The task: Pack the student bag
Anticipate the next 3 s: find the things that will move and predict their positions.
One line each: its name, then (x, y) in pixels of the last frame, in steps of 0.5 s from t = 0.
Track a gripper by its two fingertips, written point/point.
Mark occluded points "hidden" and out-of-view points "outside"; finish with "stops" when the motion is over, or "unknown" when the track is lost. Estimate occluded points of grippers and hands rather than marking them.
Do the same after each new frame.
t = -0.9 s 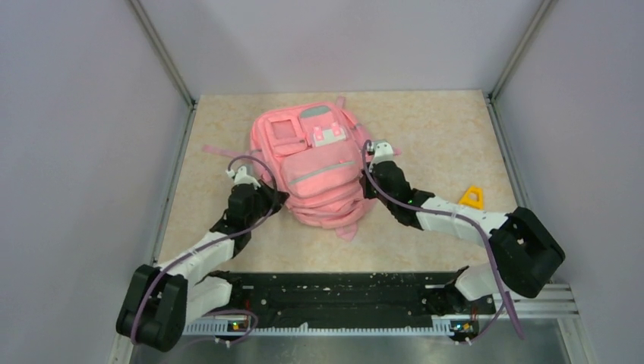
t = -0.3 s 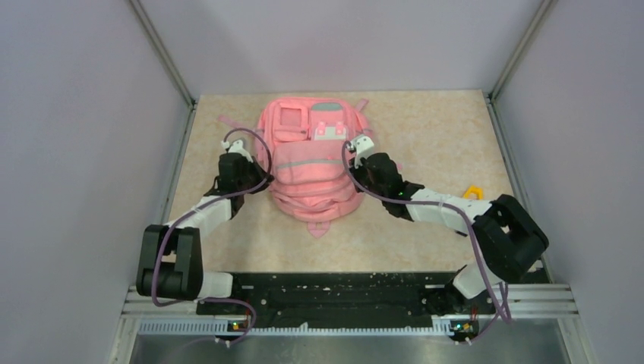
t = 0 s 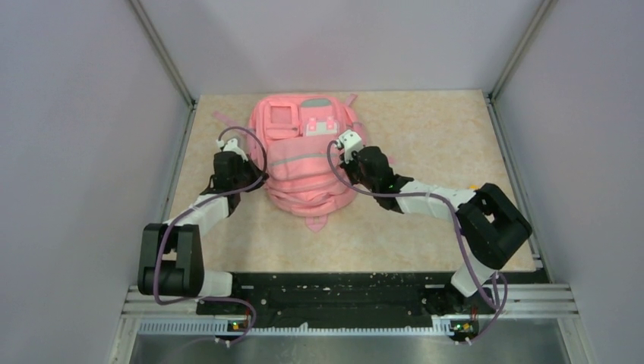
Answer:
robot's left gripper: (264, 176)/(264, 176) (244, 171)/(259, 167) (290, 178)/(307, 187) (306, 172)/(320, 184) (314, 175)/(314, 175) (309, 175)/(309, 175) (291, 165)/(315, 177)
robot's right gripper: (347, 163)/(347, 162) (348, 157)/(349, 156) (351, 157)/(352, 157) (350, 158)/(351, 158) (353, 156)/(353, 155) (343, 143)/(343, 142) (355, 147)/(376, 135)

